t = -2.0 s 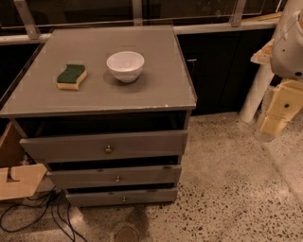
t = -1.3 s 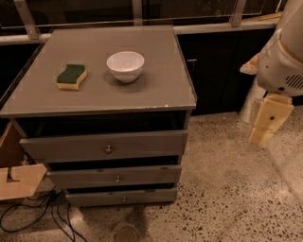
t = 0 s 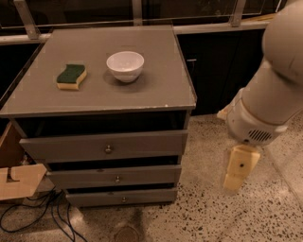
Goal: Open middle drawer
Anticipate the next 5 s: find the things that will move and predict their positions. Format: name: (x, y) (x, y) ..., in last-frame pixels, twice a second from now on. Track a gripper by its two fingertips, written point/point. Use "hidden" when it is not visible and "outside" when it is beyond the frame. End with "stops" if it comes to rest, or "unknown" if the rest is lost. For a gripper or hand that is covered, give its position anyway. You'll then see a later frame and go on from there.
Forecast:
robot gripper: (218, 115)/(230, 192) (211, 128)/(220, 202) (204, 141)/(210, 212) (193, 158)/(198, 233) (181, 167)/(187, 240) (171, 168)/(177, 238) (161, 164)/(164, 227) (158, 168)/(161, 231) (153, 172)/(155, 233) (147, 174)/(147, 233) (143, 173)/(140, 227)

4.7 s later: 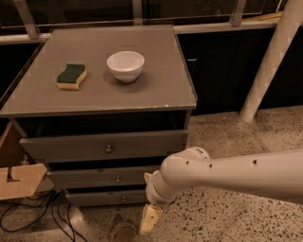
gray wooden drawer with knob: (115, 174) (115, 174) (115, 174) (115, 174) (115, 174) (115, 174) (115, 174) (114, 175) (114, 180) stops
robot gripper: (145, 175)/(144, 233) (142, 172)/(139, 224) (140, 170)/(135, 219) (139, 169)/(133, 216) (138, 167)/(132, 210) (139, 165)/(133, 208) (139, 164)/(133, 208) (140, 167)/(136, 211) (147, 174)/(143, 220) (146, 175)/(142, 220) (143, 172)/(140, 216)

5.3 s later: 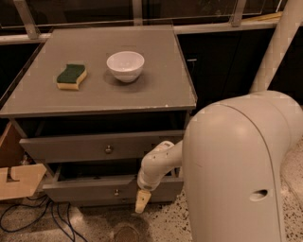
robot gripper: (141, 169)/(138, 212) (145, 169)/(141, 215) (146, 170)/(141, 217) (144, 173)/(140, 218) (151, 176)/(145, 221) (156, 177)/(149, 223) (149, 178)/(144, 222) (149, 178)/(145, 223) (148, 179)/(146, 225) (151, 181)/(148, 228) (155, 186)/(151, 232)

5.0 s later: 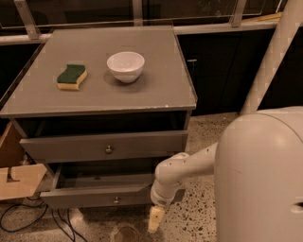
gray wooden drawer with knob: (113, 185) (113, 185) (113, 187) (113, 187) (113, 187) (113, 187) (113, 187) (113, 187) (113, 188) (112, 190) (112, 193)
robot gripper: (155, 186)/(151, 232) (158, 188)/(155, 234) (164, 195)/(162, 240) (164, 181)/(161, 232) (164, 177)/(160, 228) (152, 183)/(150, 234) (145, 185)/(144, 233) (143, 188)/(143, 236) (141, 191)/(142, 240) (144, 195)/(145, 240) (150, 201)/(151, 240)

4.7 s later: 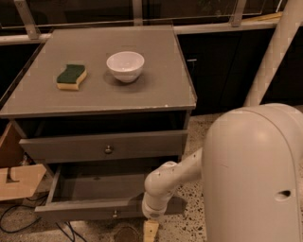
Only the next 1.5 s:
robot gripper: (147, 198)/(148, 240) (151, 203)/(153, 240) (153, 205)/(155, 240) (157, 207)/(158, 240)

